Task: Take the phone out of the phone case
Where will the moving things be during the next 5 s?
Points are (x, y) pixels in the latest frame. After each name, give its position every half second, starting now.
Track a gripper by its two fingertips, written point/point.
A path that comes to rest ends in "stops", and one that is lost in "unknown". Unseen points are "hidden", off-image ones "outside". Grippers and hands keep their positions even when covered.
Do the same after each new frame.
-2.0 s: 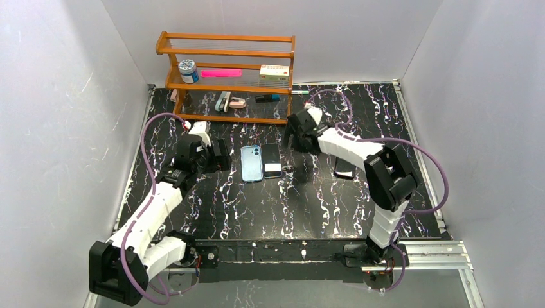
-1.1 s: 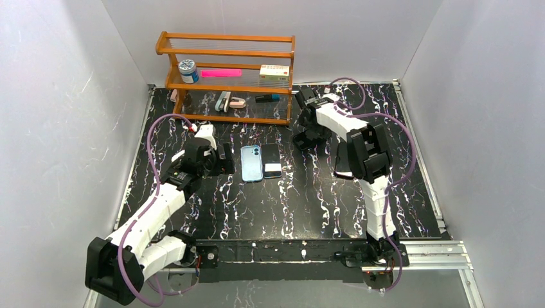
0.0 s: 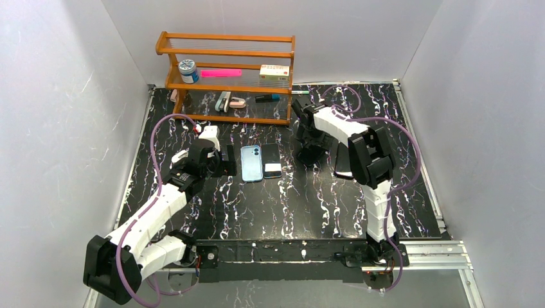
black phone: (312, 151) (312, 152) (313, 153) (316, 163) (309, 169) (291, 166) (273, 169) (268, 168) (260, 155) (258, 146) (261, 140)
black phone case: (312, 151) (312, 152) (313, 153) (316, 163) (309, 169) (291, 166) (273, 169) (268, 168) (260, 155) (258, 146) (261, 140)
left gripper: (236, 174)/(232, 146) (236, 174)/(232, 146) (237, 175)/(233, 146) (240, 176)/(235, 146) (256, 167)/(238, 142) (266, 151)/(247, 124) (271, 149)/(257, 122) (264, 157)/(256, 143) (248, 153)/(249, 142) (242, 149)/(247, 139) (244, 146)/(249, 136)
right gripper: (301, 142)/(322, 151) (301, 144)/(323, 154) (301, 146)/(322, 157) (305, 160)/(327, 166) (303, 167)/(314, 171) (289, 168)/(297, 172) (277, 170)/(285, 176) (274, 170)/(282, 177) (271, 163)/(283, 173) (269, 155)/(281, 164) (269, 145)/(276, 152)

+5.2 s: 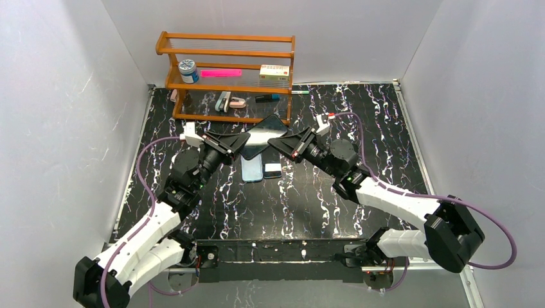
black phone: (263, 137) (283, 136) (278, 147) (278, 150) (278, 146) (279, 141) (279, 143) (277, 139) (276, 135) (273, 134) (266, 130)
black phone case: (263, 137) (283, 136) (278, 147) (278, 150) (278, 146) (279, 141) (279, 143) (277, 139) (276, 135) (273, 134) (266, 130)
left gripper: (244, 145)/(250, 134) (253, 149)/(261, 136) (274, 143)/(278, 138) (278, 145)/(280, 142) (278, 141)/(281, 139) (278, 137)/(280, 134) (278, 138)/(280, 135) (277, 134)/(279, 130) (275, 130)/(277, 126) (271, 129)/(273, 125) (261, 128)/(264, 123)
right gripper: (268, 140)/(273, 146) (291, 136)/(295, 141) (287, 143)/(290, 146) (288, 147)/(289, 154) (291, 153)/(289, 168) (292, 161)/(288, 177) (292, 162)/(288, 176) (290, 159)/(287, 170) (287, 156)/(285, 165) (285, 154)/(285, 162) (282, 154)/(281, 163)

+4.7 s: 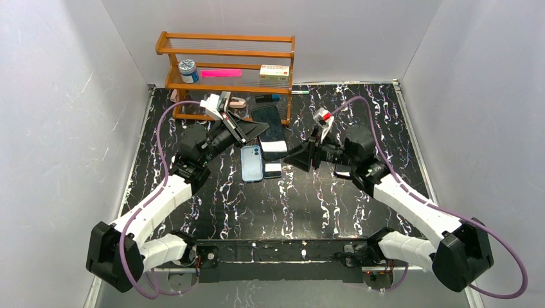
black phone: (270, 133) (262, 128) (263, 123) (261, 120) (259, 119) (264, 120) (268, 122) (269, 132) stops
black phone case: (270, 133) (262, 128) (263, 123) (261, 120) (259, 119) (264, 120) (268, 122) (269, 132) stops
left gripper: (267, 129)/(269, 125) (256, 126)/(259, 121) (254, 122)/(257, 117) (253, 119)/(256, 113) (250, 117)/(254, 112) (256, 119)/(259, 115) (261, 123)/(264, 118) (262, 133)/(266, 128) stops
right gripper: (284, 154)/(285, 162) (280, 155)/(277, 163) (271, 145)/(268, 150) (272, 142)/(268, 147) (269, 142)/(265, 148) (279, 141)/(275, 148) (288, 141)/(284, 147) (290, 142)/(290, 147) stops

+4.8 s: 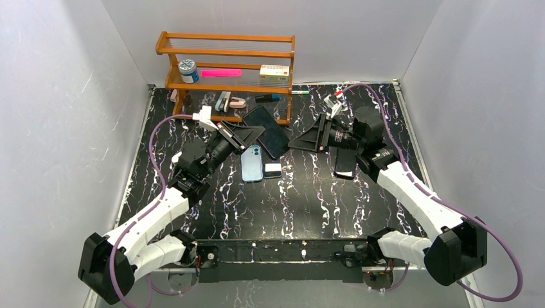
black phone: (267, 132) (267, 134) (267, 132) (271, 131) (272, 129) (272, 125) (278, 116) (280, 114) stops
black phone case: (267, 132) (267, 134) (267, 132) (271, 131) (272, 129) (272, 125) (278, 116) (280, 114) stops
left gripper: (261, 133)/(265, 128) (262, 135)/(266, 130) (261, 132)/(265, 127) (265, 130)/(268, 126) (268, 131)/(271, 127) (271, 137)/(274, 132) (268, 142)/(272, 136) (269, 142)/(274, 135) stops
right gripper: (288, 144)/(290, 147) (288, 145)/(290, 149) (287, 144)/(290, 147) (285, 142)/(287, 145) (282, 139)/(284, 142) (279, 134)/(281, 137) (280, 126)/(283, 129) (281, 123)/(284, 126) stops

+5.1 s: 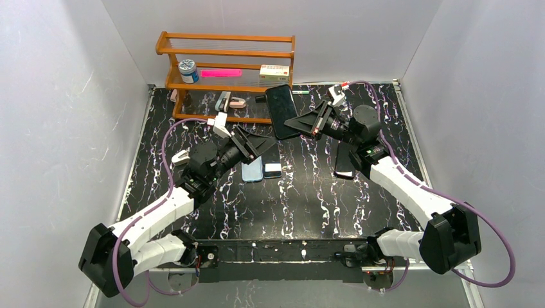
black phone: (283, 111) (283, 117) (283, 124) (283, 135) (290, 149) (291, 156) stops
black phone case: (283, 111) (283, 117) (277, 122) (245, 128) (234, 154) (230, 166) stops
left gripper: (272, 145)/(277, 138) (273, 146)/(275, 136) (265, 149)/(267, 138) (238, 147)/(243, 141) (228, 162)/(228, 154) (224, 169)/(222, 161) (225, 173)/(222, 164) (226, 176)/(221, 157) (233, 173)/(224, 145) (226, 169)/(218, 142) (215, 171)/(208, 143)
right gripper: (284, 122)/(287, 125) (284, 126)/(286, 130) (284, 132)/(286, 136) (285, 143)/(287, 147) (290, 156)/(293, 159) (290, 161)/(294, 165) (289, 162)/(293, 167) (287, 159)/(294, 170) (293, 156)/(307, 170) (325, 151)/(338, 164) (334, 154)/(358, 161)

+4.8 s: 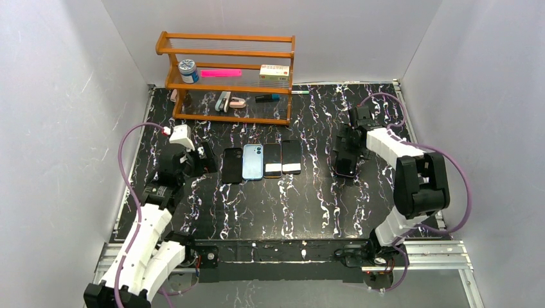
phone in pink-edged dark case: (345, 160) (345, 160) (345, 160) (345, 160) (341, 158) (323, 152) (296, 163) (275, 181) (262, 182) (255, 179) (249, 170)
left gripper: (215, 170)/(208, 143) (215, 171)/(207, 144) (216, 172)/(208, 145) (219, 175)/(212, 147) (228, 172)/(217, 145) (238, 164)/(223, 137) (243, 159)/(227, 130) (251, 166)/(239, 135) (250, 178)/(254, 152) (249, 177)/(256, 165) (245, 172)/(250, 165)
right gripper: (335, 154)/(358, 161) (333, 155)/(358, 161) (333, 156)/(358, 162) (333, 157)/(357, 163) (330, 156)/(351, 161) (317, 152)/(333, 157) (293, 162)/(305, 169) (273, 179)/(283, 190) (264, 182)/(274, 195) (259, 182)/(269, 195) (264, 173)/(272, 186)

